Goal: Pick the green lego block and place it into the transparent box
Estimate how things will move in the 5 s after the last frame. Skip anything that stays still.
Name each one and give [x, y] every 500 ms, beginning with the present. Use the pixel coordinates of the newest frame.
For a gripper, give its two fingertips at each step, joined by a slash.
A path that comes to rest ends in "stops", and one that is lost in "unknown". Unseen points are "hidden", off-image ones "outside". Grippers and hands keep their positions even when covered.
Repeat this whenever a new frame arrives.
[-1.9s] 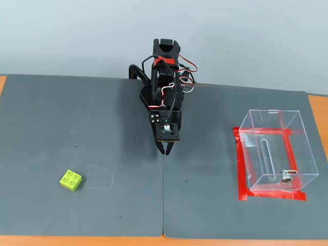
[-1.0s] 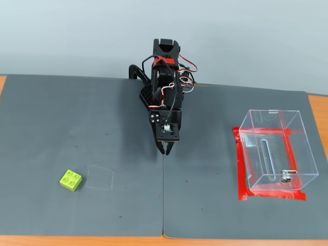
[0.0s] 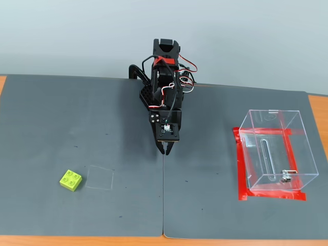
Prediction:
gripper: [163, 154]/[163, 154] [163, 154]/[163, 154] [163, 154]/[163, 154] [163, 154]/[163, 154] [160, 151]/[160, 151] [122, 135]/[122, 135] [101, 126]/[101, 125] [88, 133]/[82, 128] [75, 147]/[58, 137] [69, 164]/[50, 154] [64, 176]/[45, 166]

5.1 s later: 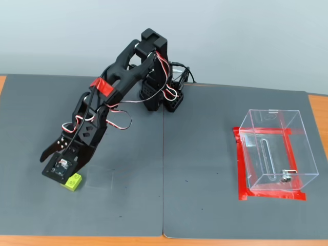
green lego block: [71, 180] [71, 180] [71, 180] [71, 180] [71, 180] [71, 180] [72, 181] [87, 179] [145, 173] [203, 164] [260, 136]
gripper: [64, 179]/[45, 169] [72, 184]/[47, 175] [77, 188]/[52, 180] [80, 187]/[55, 179] [76, 188]/[52, 180] [75, 189]/[60, 184] [75, 189]/[66, 186] [82, 190]/[72, 187] [125, 188]/[114, 187] [209, 171]/[200, 174] [275, 135]/[273, 141]

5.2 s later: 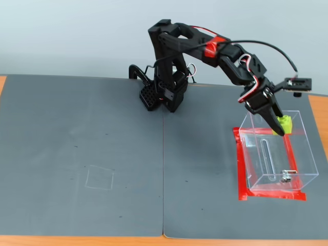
green lego block: [282, 125] [284, 129] [287, 128] [285, 138] [280, 155] [274, 171] [272, 177] stops
gripper: [286, 128]/[285, 134] [287, 130]/[287, 136] [291, 130]/[292, 136] [291, 130]/[293, 139] [291, 131]/[292, 139] [275, 142]/[275, 142] [219, 148]/[219, 148] [172, 150]/[172, 150] [169, 157]/[169, 157] [165, 155]/[165, 155] [165, 155]/[165, 155]

